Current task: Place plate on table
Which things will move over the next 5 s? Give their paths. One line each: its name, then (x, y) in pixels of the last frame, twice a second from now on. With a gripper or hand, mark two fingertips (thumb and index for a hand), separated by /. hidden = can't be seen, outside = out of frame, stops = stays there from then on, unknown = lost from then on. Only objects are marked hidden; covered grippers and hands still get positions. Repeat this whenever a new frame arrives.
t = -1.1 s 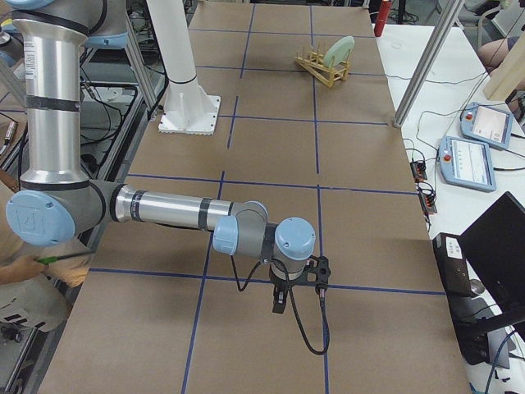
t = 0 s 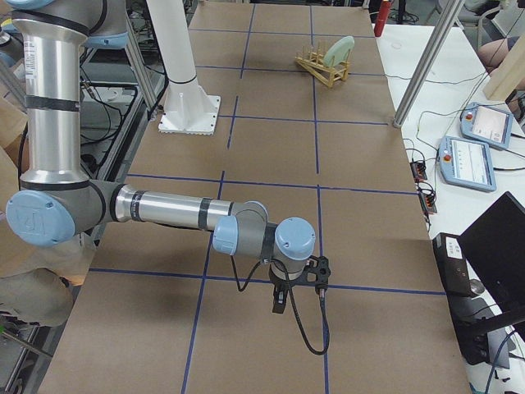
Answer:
pale green plate: (339, 52) (339, 52) (339, 52) (339, 52) (339, 52) (339, 52) (339, 50) (338, 49) (326, 50) (315, 51) (299, 64)
right gripper: outside outside outside outside (342, 28)/(356, 19) (341, 38)/(354, 30) (344, 37)/(351, 33) (346, 36)/(349, 35) (337, 39)/(339, 37) (327, 42)/(329, 40) (309, 62)/(311, 59)
human hand: outside outside outside outside (49, 274)/(43, 286) (47, 269)/(40, 281) (45, 263)/(38, 275) (43, 257)/(38, 270) (44, 254)/(47, 266) (45, 251)/(56, 262) (48, 254)/(52, 268)

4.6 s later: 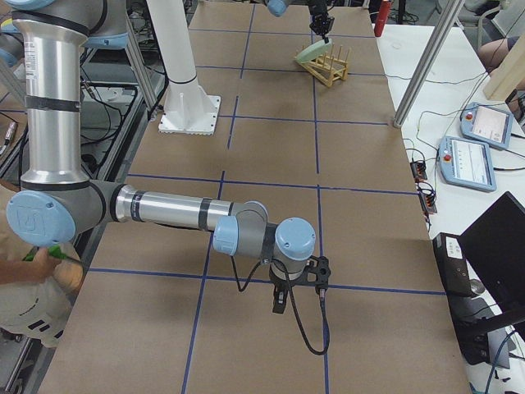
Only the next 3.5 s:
pale green plate: (313, 51) (297, 66) (280, 82) (272, 90) stops
right gripper: (326, 43)/(327, 40) (307, 65)/(309, 62) (288, 87)/(290, 84) outside outside outside outside outside
human hand: (45, 250)/(57, 262) (48, 255)/(52, 269) (51, 260)/(46, 276) (50, 258)/(41, 274) (45, 251)/(37, 264) (40, 244)/(34, 253) (37, 240)/(31, 248) (36, 240)/(30, 248)

